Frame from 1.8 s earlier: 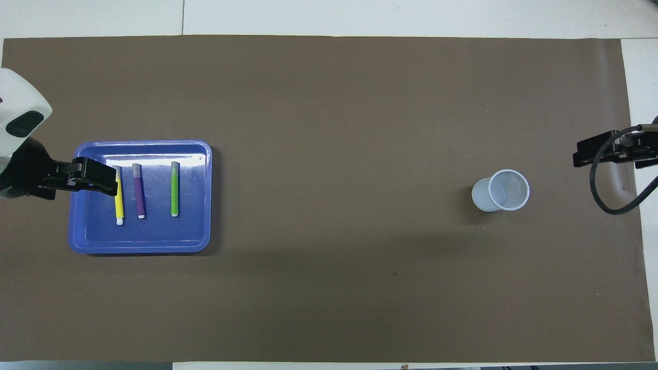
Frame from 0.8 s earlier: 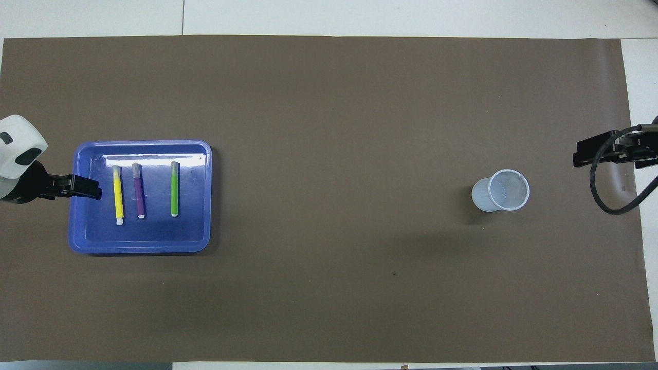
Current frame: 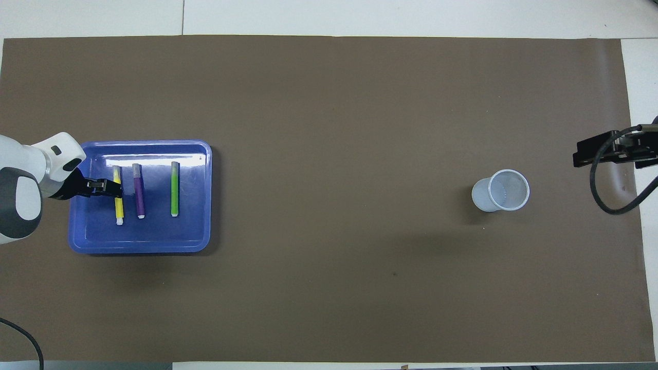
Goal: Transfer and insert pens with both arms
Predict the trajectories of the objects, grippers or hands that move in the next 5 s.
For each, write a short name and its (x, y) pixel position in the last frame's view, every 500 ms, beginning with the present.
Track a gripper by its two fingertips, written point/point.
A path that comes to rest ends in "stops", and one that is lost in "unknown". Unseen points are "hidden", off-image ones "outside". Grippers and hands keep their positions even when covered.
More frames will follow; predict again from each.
yellow pen: (118, 194) (118, 194) (118, 194) (114, 193) (104, 187) (111, 184) (133, 182) (157, 182) (176, 180) (151, 172) (174, 191)
robot's left gripper: (121, 194)/(92, 193) (120, 193)/(96, 193) (122, 193)/(102, 194) (116, 193)/(110, 193) (112, 190)/(106, 190) (107, 181)/(100, 183) (164, 175)/(159, 182) (182, 176)/(177, 184) (178, 173)/(174, 181) (154, 166)/(151, 175) (178, 189)/(175, 198)
robot's right gripper: (637, 162)/(579, 161) (637, 162)/(579, 161) (637, 162)/(579, 161) (637, 162)/(579, 161) (654, 163)/(595, 160) (653, 163)/(594, 160) (652, 163)/(593, 160) (643, 169)/(586, 166) (603, 169)/(549, 168) (501, 159)/(453, 148) (447, 162)/(405, 142)

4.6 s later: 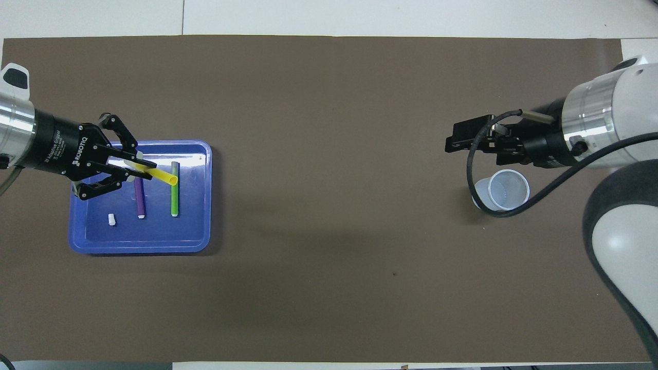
yellow pen: (151, 172) (178, 194) (212, 202) (226, 197) (243, 194) (259, 197) (267, 199) (269, 200) (271, 201) (279, 199) (337, 177)
robot's left gripper: (154, 168)/(151, 176) (181, 191)/(178, 200) (214, 198)/(212, 207) (224, 191)/(223, 200) (251, 188)/(251, 197) (269, 191)/(269, 200) (272, 195)/(272, 204) (274, 196)/(274, 205) (277, 198)/(277, 203) (278, 198)/(278, 198) (282, 188)/(281, 219)
robot's right gripper: (489, 158)/(443, 145) (447, 163)/(406, 143) (459, 163)/(416, 144) (375, 183)/(329, 164) (312, 203)/(265, 190) (307, 197)/(259, 188) (296, 194)/(272, 190) (292, 195)/(278, 192) (293, 199)/(279, 197) (294, 196)/(286, 195) (336, 173)/(327, 172)

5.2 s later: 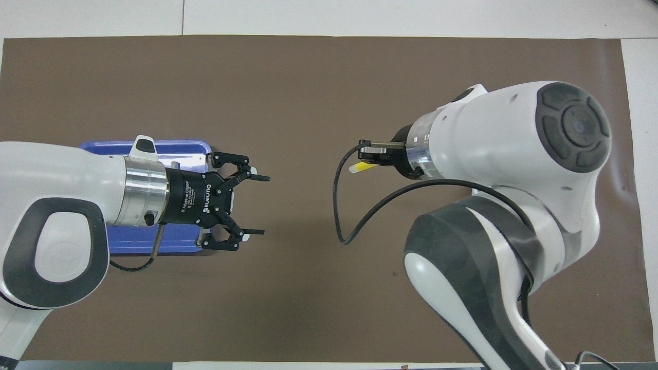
yellow pen: (369, 164) (416, 173) (464, 181) (511, 189) (512, 192) (514, 194) (508, 184) stops
purple pen: hidden hidden hidden (139, 191) (139, 191) (139, 191) (139, 191) (141, 190) (132, 188) (119, 187) (140, 198)
robot's left gripper: (269, 182)/(264, 228) (203, 194)/(181, 235) (140, 211)/(105, 230) (148, 201)/(113, 208) (148, 198)/(115, 201) (154, 194)/(126, 197) (154, 193)/(133, 195) (146, 192)/(140, 193) (142, 191)/(136, 192) (122, 187)/(115, 189) (160, 201)/(153, 206)
robot's right gripper: (376, 161)/(368, 160) (484, 146)/(476, 146) (533, 169)/(524, 169) (525, 184)/(517, 183) (519, 190)/(511, 190) (541, 184)/(502, 183) (569, 167)/(523, 165) (611, 163)/(557, 161) (634, 165)/(576, 163) (633, 165)/(574, 164) (615, 166)/(558, 165)

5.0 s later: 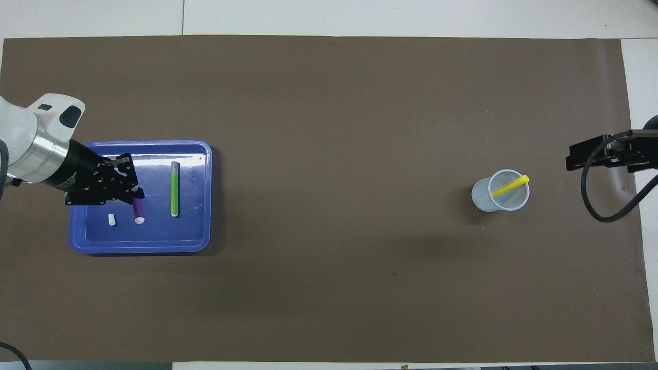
purple pen: (135, 197) (232, 218) (279, 216) (300, 205) (302, 200) (303, 199) (303, 198) (303, 198) (328, 186) (408, 172) (490, 165)
robot's left gripper: (156, 200)/(150, 205) (243, 216)/(238, 224) (301, 210)/(300, 219) (305, 198)/(305, 208) (305, 194)/(307, 203) (306, 193)/(307, 203) (307, 192)/(308, 201) (306, 192)/(307, 201) (305, 184)/(310, 214) (273, 183)/(269, 234) (193, 189)/(171, 228)
robot's right gripper: (619, 166)/(562, 165) (485, 170)/(437, 159) (386, 186)/(338, 167) (365, 204)/(317, 189) (353, 205)/(306, 191) (348, 193)/(302, 179) (334, 195)/(301, 186) (320, 193)/(311, 191) (333, 184)/(325, 182) (418, 163)/(409, 163) (515, 161)/(505, 162)

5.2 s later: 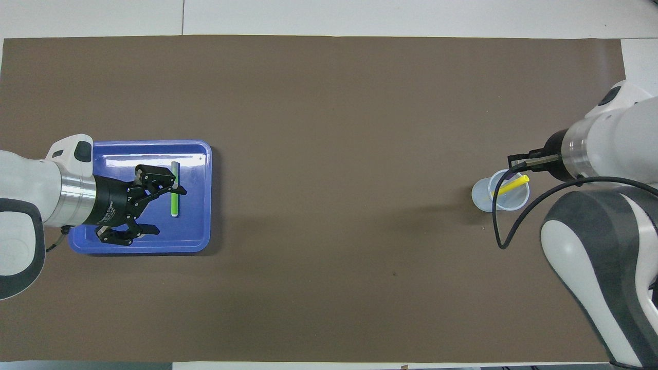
purple pen: (522, 164) (522, 177) (520, 191) (515, 190) (514, 189) (515, 188) (515, 188) (515, 188) (515, 188) hidden hidden
green pen: (175, 189) (175, 189) (175, 189) (175, 189) (175, 189) (171, 187) (159, 186) (162, 199) (193, 207) (299, 208) (300, 208)
robot's left gripper: (175, 198)/(146, 227) (177, 187)/(141, 198) (190, 185)/(157, 188) (187, 187)/(164, 188) (181, 188)/(171, 188) (177, 187)/(171, 187) (161, 184)/(155, 185) (168, 192)/(161, 197) (239, 205)/(235, 214) (299, 204)/(299, 213) (312, 207)/(313, 217)
robot's right gripper: (540, 169)/(531, 170) (532, 182)/(523, 183) (522, 187)/(513, 187) (548, 177)/(506, 179) (588, 166)/(537, 168) (624, 156)/(568, 158) (623, 157)/(567, 158) (571, 161)/(520, 159) (452, 161)/(405, 153) (380, 173)/(332, 160) (351, 199)/(302, 192)

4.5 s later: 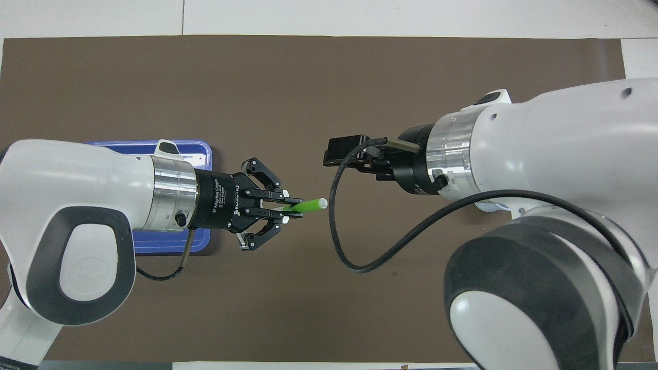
green pen: (299, 208) (300, 208) (302, 208) (302, 209) (304, 207) (323, 202) (388, 187) (486, 170) (517, 178) (517, 188) (515, 193)
robot's left gripper: (298, 204)/(298, 213) (312, 207)/(313, 217) (310, 203)/(312, 213) (311, 202)/(312, 211) (314, 202)/(316, 211) (307, 188)/(315, 223) (296, 177)/(305, 232) (265, 190)/(259, 241) (194, 202)/(164, 238) (150, 213)/(99, 228) (107, 198)/(48, 202)
robot's right gripper: (380, 173)/(332, 159) (351, 199)/(302, 192) (356, 207)/(307, 204) (346, 206)/(312, 205) (330, 203)/(319, 203) (344, 196)/(334, 196) (417, 175)/(408, 176) (499, 166)/(490, 168) (529, 176)/(520, 178) (528, 189)/(520, 191) (526, 188)/(516, 190)

